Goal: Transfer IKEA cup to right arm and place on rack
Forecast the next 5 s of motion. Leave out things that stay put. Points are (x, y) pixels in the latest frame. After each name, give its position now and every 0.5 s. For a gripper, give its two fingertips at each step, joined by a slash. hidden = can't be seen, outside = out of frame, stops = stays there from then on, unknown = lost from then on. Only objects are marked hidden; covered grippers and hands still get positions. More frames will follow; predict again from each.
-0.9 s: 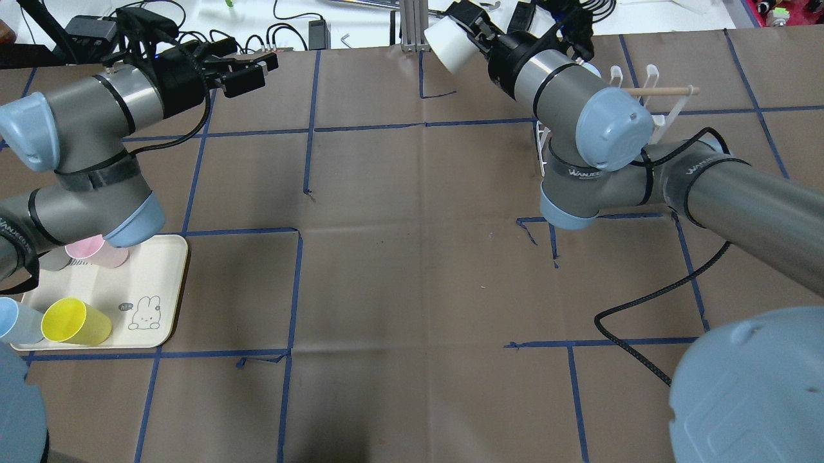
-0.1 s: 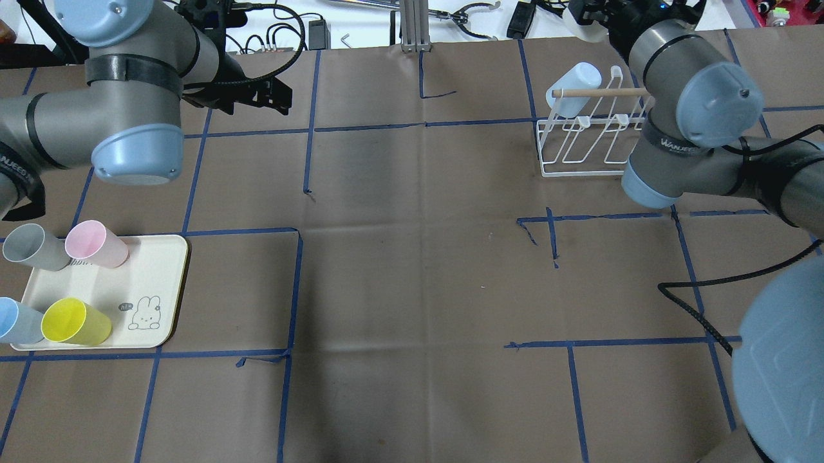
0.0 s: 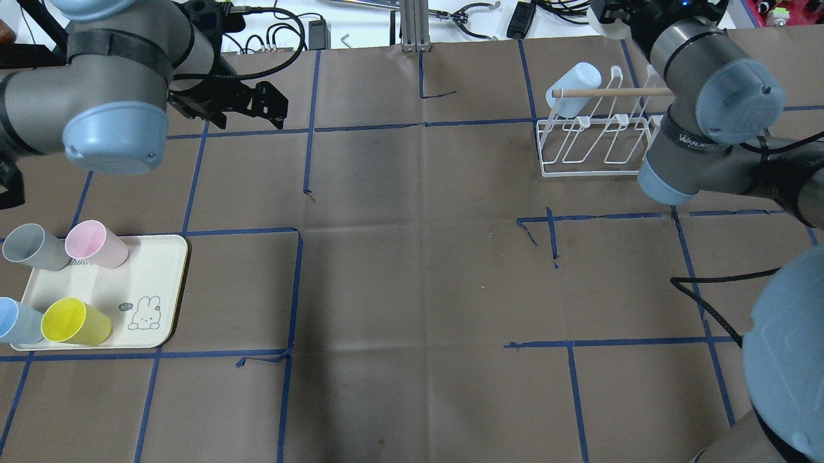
white cup: (612, 19) (655, 21) (676, 47) (673, 55) (662, 68) (649, 87) (649, 87) (649, 87) (649, 87) (649, 87) hidden
robot's left gripper: (228, 122)/(280, 121) (188, 145)/(249, 145) (176, 147)/(240, 148) (179, 137)/(242, 137) (181, 133)/(243, 133) (182, 133)/(244, 133) (183, 134)/(245, 134) (184, 134)/(246, 134) (184, 134)/(247, 134) (195, 135)/(256, 137) (199, 134)/(260, 139)
robot's right gripper: outside (657, 1)/outside (663, 28)/(701, 26) (655, 39)/(693, 38) (647, 49)/(690, 47) (644, 48)/(694, 47) (644, 28)/(697, 26) (627, 20)/(682, 18) (580, 49)/(637, 48) (541, 124)/(606, 125) (547, 166)/(618, 165)

